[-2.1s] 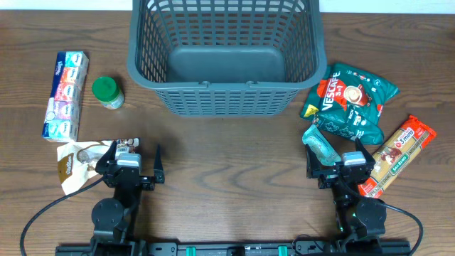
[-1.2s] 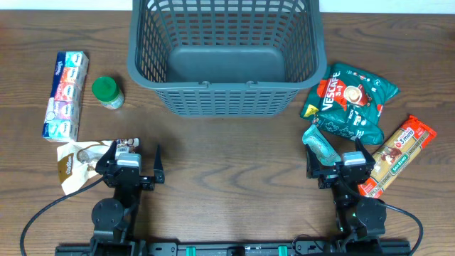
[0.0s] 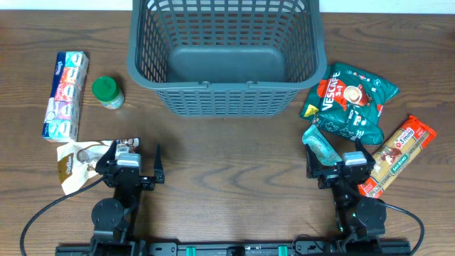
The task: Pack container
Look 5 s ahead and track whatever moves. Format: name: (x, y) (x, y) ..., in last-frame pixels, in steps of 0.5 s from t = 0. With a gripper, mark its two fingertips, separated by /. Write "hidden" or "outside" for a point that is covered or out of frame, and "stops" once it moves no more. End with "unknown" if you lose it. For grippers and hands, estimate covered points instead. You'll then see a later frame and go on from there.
green Nescafe coffee bag: (349, 102) (349, 102) (349, 102) (349, 102) (349, 102) (349, 102) (348, 101) (342, 97) (338, 94) (337, 92) (350, 90)
left gripper: (114, 141)/(159, 144) (106, 147)/(155, 148) (104, 141)/(145, 148) (107, 125)/(131, 141) (110, 108)/(117, 135) stops
right gripper: (308, 145)/(357, 139) (310, 149)/(360, 147) (333, 137)/(374, 138) (368, 111)/(393, 116) (402, 85)/(412, 93) (380, 83)/(388, 94) (369, 89)/(370, 103) (361, 93)/(355, 107) (354, 95)/(350, 105) (353, 97)/(350, 105) (368, 93)/(365, 100)

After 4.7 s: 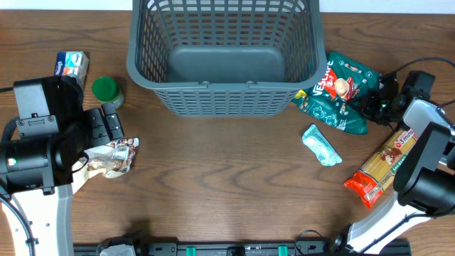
green Nescafe coffee bag: (337, 92) (359, 88) (391, 80) (407, 49) (380, 9) (269, 11) (258, 37) (250, 59) stops
right gripper: (353, 98)/(350, 105) (378, 89)/(375, 97) (398, 82)/(394, 92) (412, 54)/(407, 65) (389, 17)/(387, 29) (284, 12)/(286, 25) (265, 29)/(268, 43) (261, 43)/(266, 59) (323, 44)/(324, 63) (367, 57)/(365, 79) (350, 103)/(345, 145)

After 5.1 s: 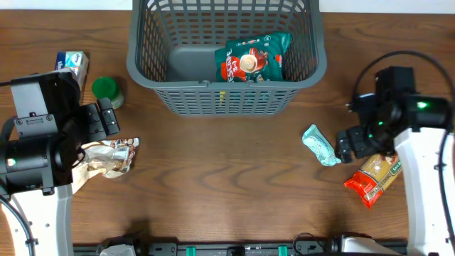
small light teal packet: (321, 145) (321, 145) (321, 145) (321, 145) (326, 135) (344, 80) (303, 16) (242, 22) (210, 61) (203, 65) (203, 65)
right gripper: (350, 108)/(343, 158) (328, 112)/(321, 158) (316, 122)/(311, 162) (315, 129)/(315, 156) (324, 122)/(325, 142) (346, 69)/(344, 89) (306, 16)/(310, 36) (242, 13)/(251, 35) (221, 30)/(229, 65) (225, 21)/(235, 41) (374, 38)/(386, 54)

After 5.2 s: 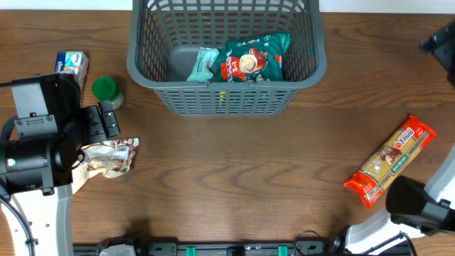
small light teal packet: (203, 65) (203, 65) (203, 65) (203, 65) (203, 65) (203, 65) (203, 65) (203, 64) (204, 59) stops
orange spaghetti packet: (390, 161) (390, 161) (390, 161) (390, 147) (389, 128) (371, 87) (299, 25) (226, 29) (220, 61) (218, 76) (218, 76)
left gripper: (107, 105)/(114, 134) (107, 105)/(114, 134) (107, 105)/(114, 134) (107, 105)/(114, 134) (107, 105)/(114, 134) (107, 105)/(114, 134) (107, 105)/(114, 134) (107, 104)/(114, 133) (107, 103)/(114, 132) (85, 69)/(94, 99) (83, 47)/(92, 74)
right gripper: (424, 44)/(437, 58) (396, 111)/(425, 146) (382, 134)/(412, 167) (380, 129)/(407, 155) (383, 115)/(404, 135) (364, 76)/(382, 94) (291, 15)/(305, 36) (224, 9)/(231, 34) (215, 10)/(221, 48) (297, 9)/(305, 44) (379, 15)/(387, 41)

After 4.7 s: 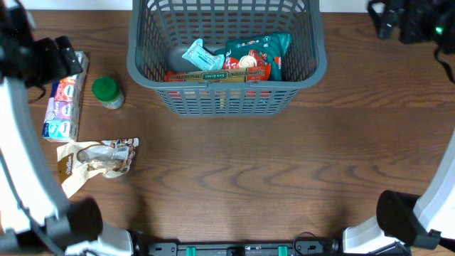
small jar with green lid: (108, 92) (108, 92) (108, 92) (108, 92) (109, 92) (110, 92) (111, 92) (104, 84) hidden hidden hidden
left gripper: (65, 41)/(77, 71) (99, 53)/(105, 76) (121, 60)/(123, 79) (122, 57)/(125, 78) (121, 60)/(124, 80) (121, 68)/(124, 89) (120, 77)/(124, 98) (112, 69)/(116, 91) (94, 49)/(99, 74) (132, 17)/(132, 46) (181, 27)/(175, 53)
right gripper: (373, 7)/(381, 36) (384, 21)/(393, 46) (389, 32)/(398, 55) (385, 37)/(395, 59) (384, 39)/(394, 60) (383, 41)/(393, 62) (382, 44)/(393, 64) (381, 44)/(392, 65) (381, 45)/(392, 66) (380, 47)/(392, 68) (379, 49)/(391, 70)

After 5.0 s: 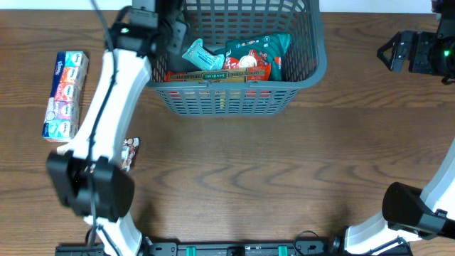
multicoloured tissue multipack: (65, 96) (65, 96) (65, 96) (65, 96) (65, 96) (65, 96) (65, 96) (66, 96) (62, 85) (65, 48) (78, 18)
left gripper: (181, 27)/(175, 53) (189, 26)/(185, 62) (198, 26)/(195, 71) (155, 15)/(154, 53) (67, 26)/(70, 61) (50, 43)/(54, 68) (55, 60)/(75, 80) (55, 73)/(78, 83) (49, 72)/(75, 74) (50, 41)/(80, 37) (63, 16)/(98, 7)
right gripper: (379, 49)/(391, 70) (379, 50)/(391, 70) (378, 50)/(391, 71) (379, 50)/(391, 70) (379, 49)/(391, 70) (380, 48)/(392, 69) (382, 43)/(393, 64) (382, 42)/(394, 63) (384, 41)/(395, 62) (405, 43)/(417, 60) (431, 47)/(448, 58)

